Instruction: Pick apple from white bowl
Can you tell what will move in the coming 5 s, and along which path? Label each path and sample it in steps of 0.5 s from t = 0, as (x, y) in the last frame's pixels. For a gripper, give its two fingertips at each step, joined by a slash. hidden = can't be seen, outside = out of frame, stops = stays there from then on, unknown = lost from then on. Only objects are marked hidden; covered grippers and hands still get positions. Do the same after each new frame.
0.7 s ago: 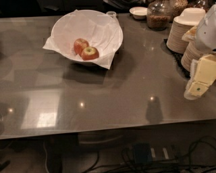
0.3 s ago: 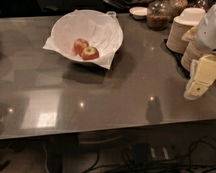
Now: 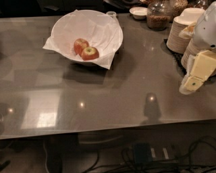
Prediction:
gripper with yellow fingers: (185, 91)/(181, 35) (164, 71)/(170, 22) (144, 54)/(155, 11) (122, 42)/(137, 3) (104, 40)/(118, 3) (92, 40)/(106, 6) (89, 43)/(103, 10) (82, 45)/(96, 17) (83, 44)/(91, 24) (84, 44)/(88, 29) (84, 50)/(90, 32)

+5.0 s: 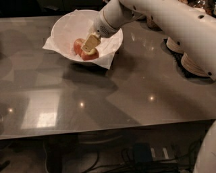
red and yellow apple: (90, 54) (90, 54) (90, 54) (90, 54) (90, 54) (90, 54) (90, 54) (90, 54) (90, 54) (91, 53) (92, 50)
gripper with yellow fingers: (84, 50)/(90, 32) (84, 51)/(90, 33) (85, 53)/(91, 36) (86, 56)/(92, 39) (86, 58)/(92, 42) (86, 60)/(92, 44) (85, 61)/(92, 45) (86, 61)/(92, 46) (86, 61)/(91, 47) (86, 60)/(91, 46) (86, 57)/(89, 44)

